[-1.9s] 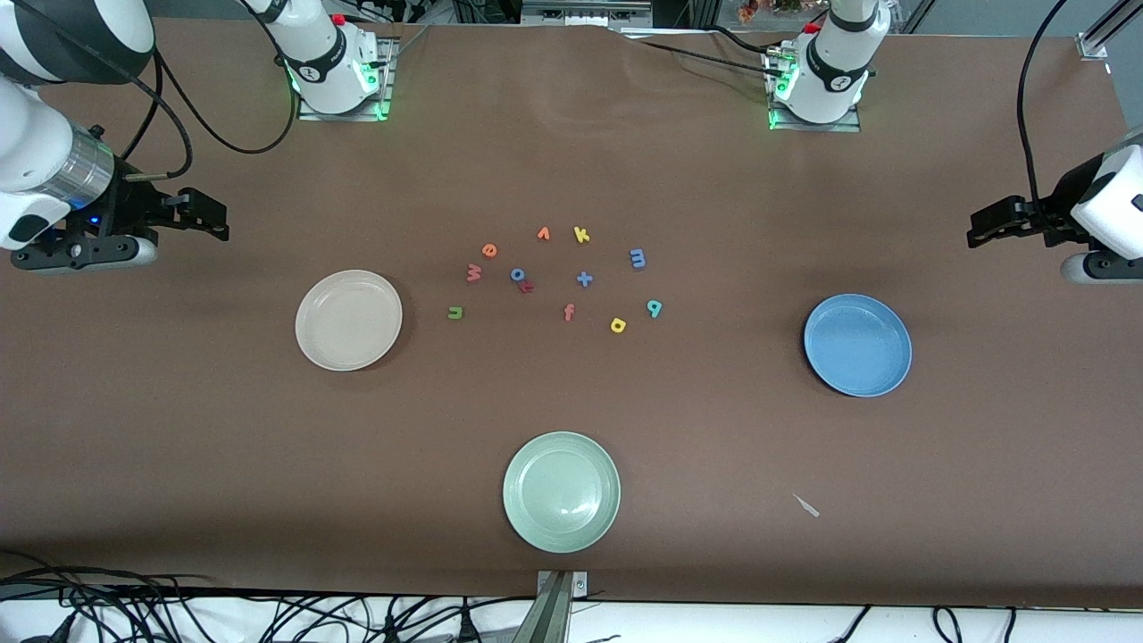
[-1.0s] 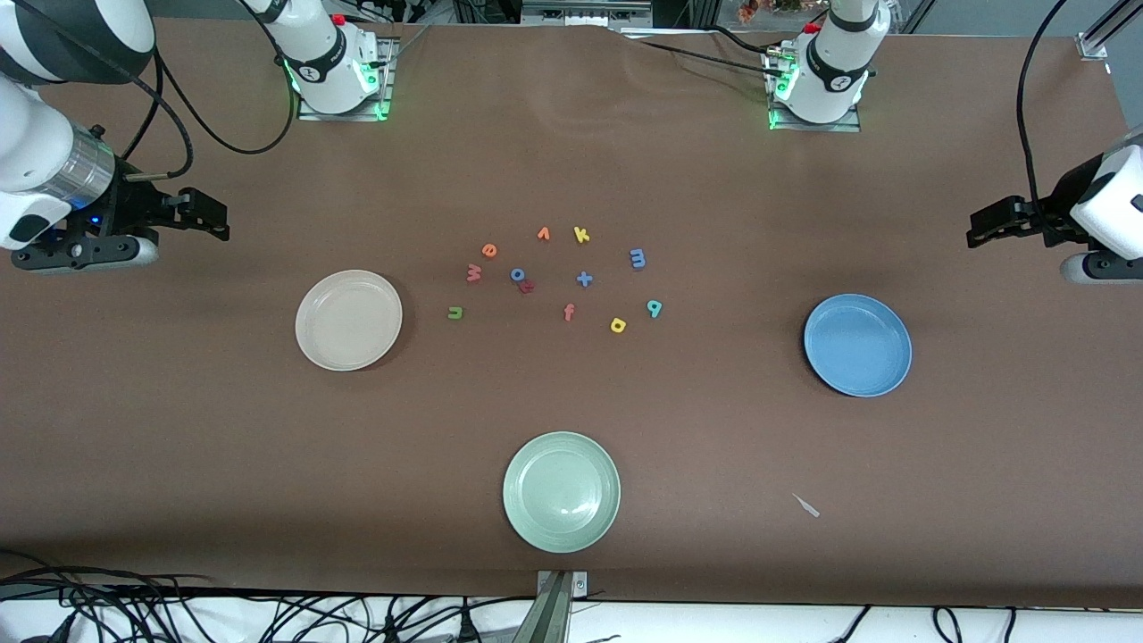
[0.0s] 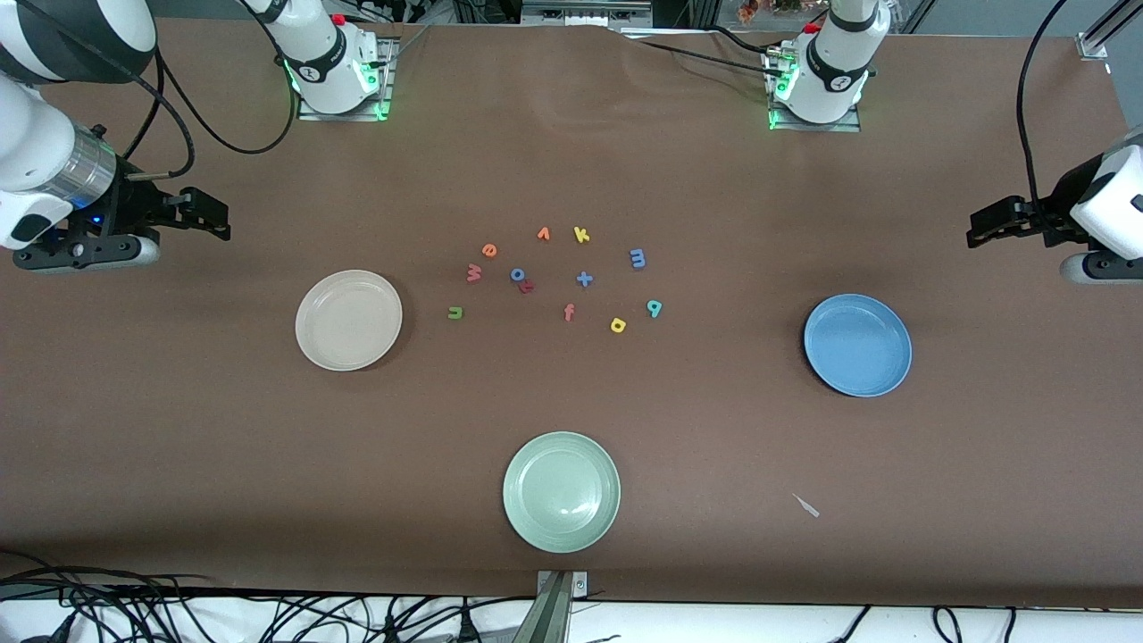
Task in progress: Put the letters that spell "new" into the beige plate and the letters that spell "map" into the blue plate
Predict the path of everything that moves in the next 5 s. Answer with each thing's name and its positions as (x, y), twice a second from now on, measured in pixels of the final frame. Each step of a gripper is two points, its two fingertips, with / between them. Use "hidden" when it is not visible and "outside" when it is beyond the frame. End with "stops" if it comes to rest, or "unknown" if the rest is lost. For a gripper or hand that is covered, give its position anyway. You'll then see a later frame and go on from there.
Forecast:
robot's left gripper: (968, 234)/(1038, 232) (967, 235)/(1037, 232) (966, 236)/(1036, 234) (966, 236)/(1036, 234) (966, 237)/(1036, 234) (967, 239)/(1037, 237) (967, 239)/(1038, 237) (967, 239)/(1038, 237) (967, 239)/(1037, 237) (964, 244)/(1034, 242) (860, 279)/(924, 287)
robot's right gripper: (163, 242)/(227, 235) (163, 242)/(227, 235) (163, 242)/(227, 236) (157, 243)/(221, 236) (160, 243)/(224, 236) (160, 243)/(224, 236) (160, 243)/(224, 236) (160, 243)/(224, 236) (160, 243)/(224, 236) (172, 244)/(235, 239) (243, 243)/(303, 244)

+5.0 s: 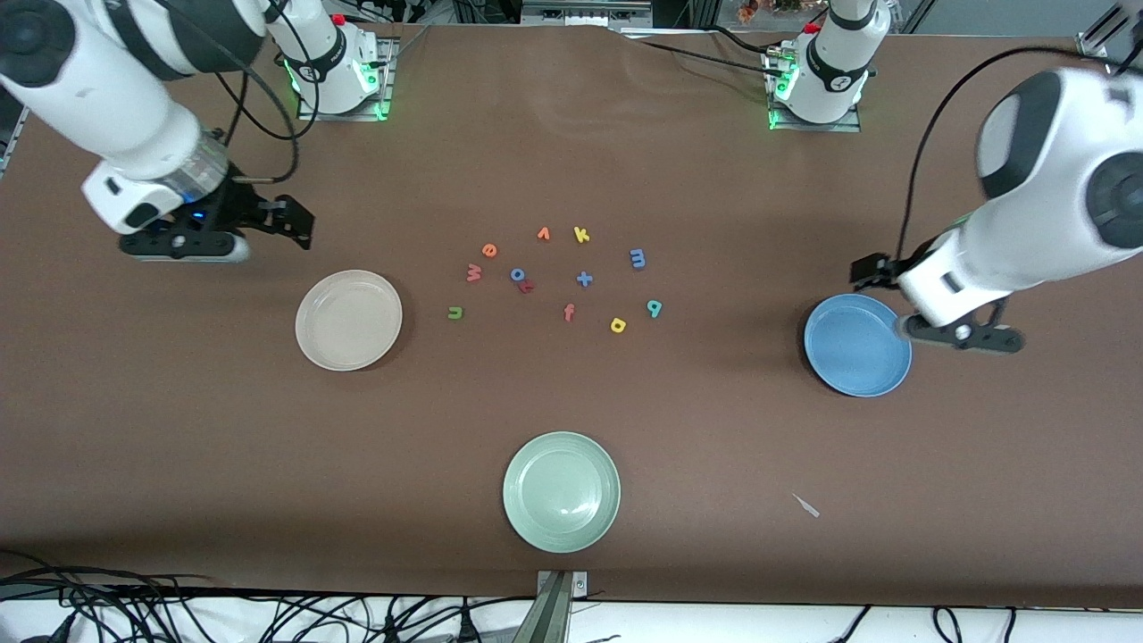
robot's left gripper: (854, 282)/(918, 290) (735, 313)/(791, 330) (656, 315)/(705, 329) (642, 303)/(687, 318) (637, 297)/(679, 312) (635, 296)/(674, 310) (639, 300)/(672, 312) (643, 306)/(665, 314) (650, 310)/(663, 315) (702, 320)/(716, 325) (812, 330)/(826, 338)
robot's right gripper: (248, 244)/(308, 244) (359, 235)/(414, 242) (423, 229)/(469, 244) (457, 237)/(498, 257) (466, 239)/(505, 259) (468, 235)/(505, 254) (472, 236)/(506, 253) (475, 241)/(502, 254) (481, 246)/(500, 255) (483, 251)/(495, 257) (470, 257)/(482, 263)

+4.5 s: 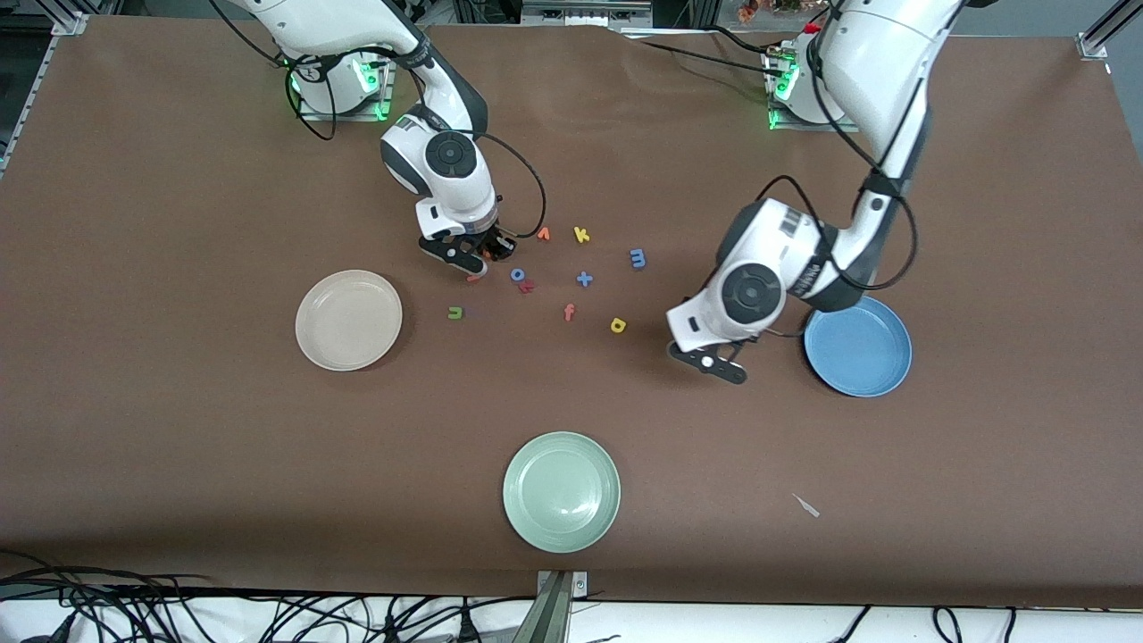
orange letter e: (486, 254) hidden hidden hidden hidden (355, 298) stops
robot's left gripper: (706, 320)/(720, 325) (817, 331)/(831, 338) (853, 328)/(875, 341) (794, 321)/(842, 338) (721, 303)/(770, 306) (653, 273)/(699, 268) (618, 256)/(659, 251) (615, 253)/(648, 250) (625, 257)/(643, 255) (638, 258)/(650, 257) (705, 281)/(719, 283)
robot's right gripper: (483, 251)/(495, 257) (467, 258)/(479, 263) (423, 267)/(437, 271) (353, 284)/(368, 287) (343, 280)/(383, 285) (418, 263)/(456, 274) (449, 262)/(487, 276) (450, 267)/(488, 281) (451, 268)/(484, 281) stops

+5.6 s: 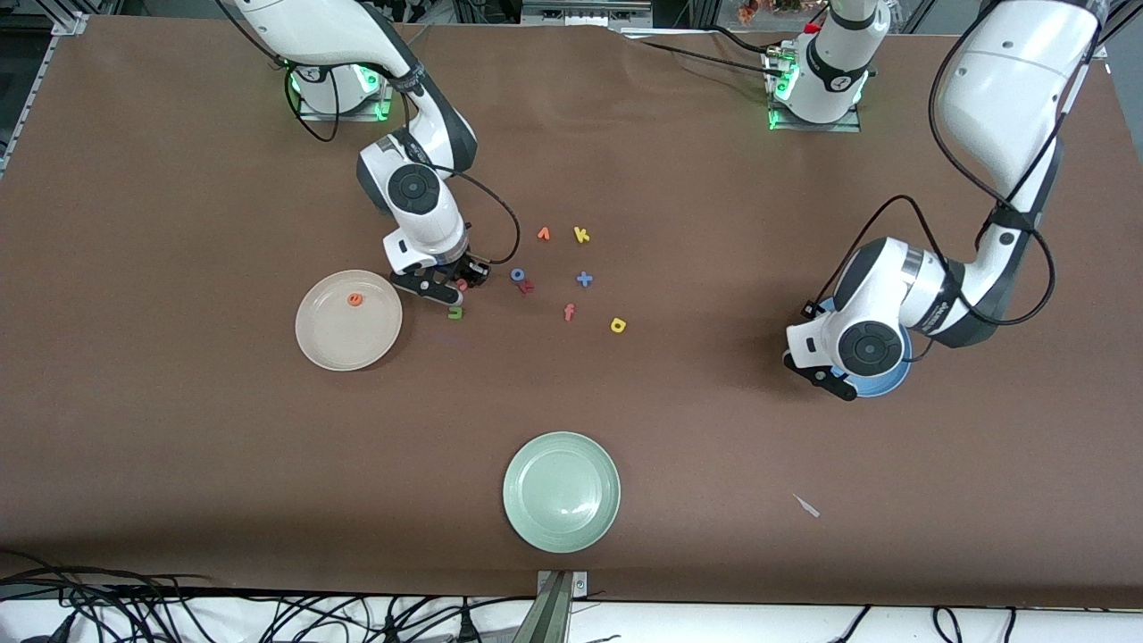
red letter w: (461, 282) (425, 293) (394, 303) hidden (380, 309) stops
green letter n: (454, 313) (454, 313) (454, 313) (454, 313) (454, 313) (454, 313) (454, 313) (453, 313) (452, 314) (416, 320) (379, 326)
robot's left gripper: (827, 313)/(840, 320) (830, 328)/(854, 345) (768, 327)/(814, 342) (655, 329)/(703, 332) (611, 323)/(657, 321) (607, 329)/(649, 325) (599, 324)/(635, 318) (604, 324)/(628, 320) (607, 323)/(622, 321) (646, 329)/(662, 328) (753, 327)/(770, 331)
robot's right gripper: (455, 277)/(471, 283) (418, 284)/(436, 289) (368, 294)/(391, 296) (371, 291)/(408, 296) (424, 298)/(461, 305) (440, 309)/(475, 315) (442, 311)/(473, 316) (446, 312)/(469, 316) (450, 315)/(463, 316) (396, 321)/(410, 321) (334, 324)/(353, 322)

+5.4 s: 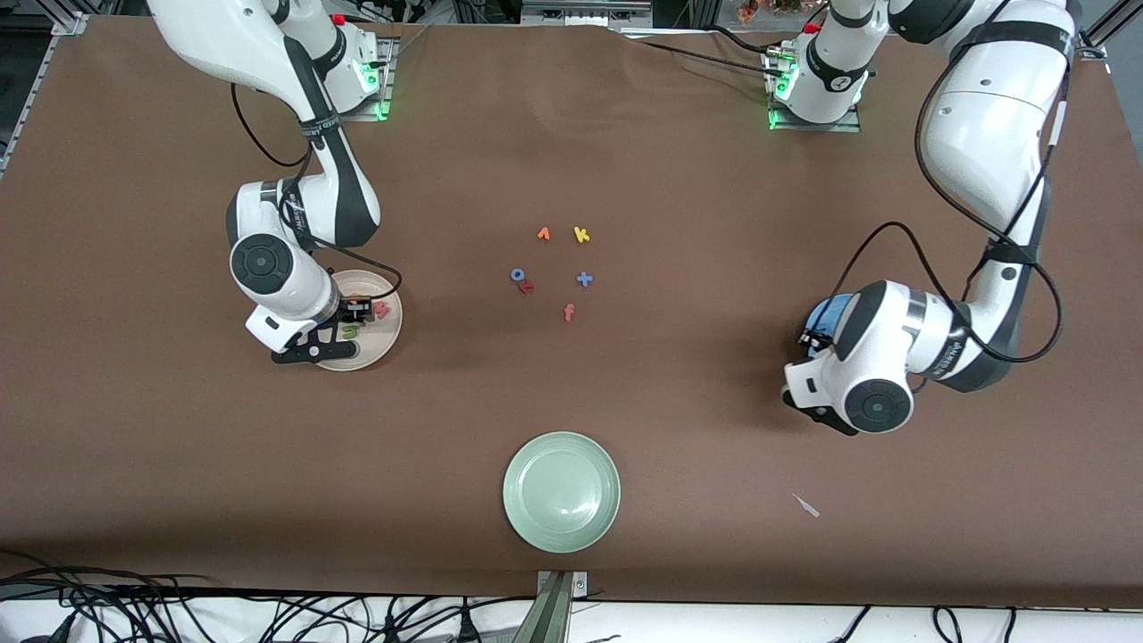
robot's left gripper: (821, 333)/(837, 340) (856, 332)/(878, 346) (867, 332)/(916, 359) (885, 323)/(938, 349) (922, 294)/(985, 313) (917, 257)/(986, 260) (949, 228)/(1017, 228) (957, 199)/(1028, 199) (949, 198)/(1023, 199) (962, 204)/(1035, 203) (964, 205)/(1036, 203)
robot's right gripper: (324, 324)/(362, 321) (310, 328)/(356, 325) (256, 306)/(318, 302) (208, 270)/(273, 262) (172, 233)/(237, 224) (173, 234)/(239, 226) (150, 231)/(217, 225) stops

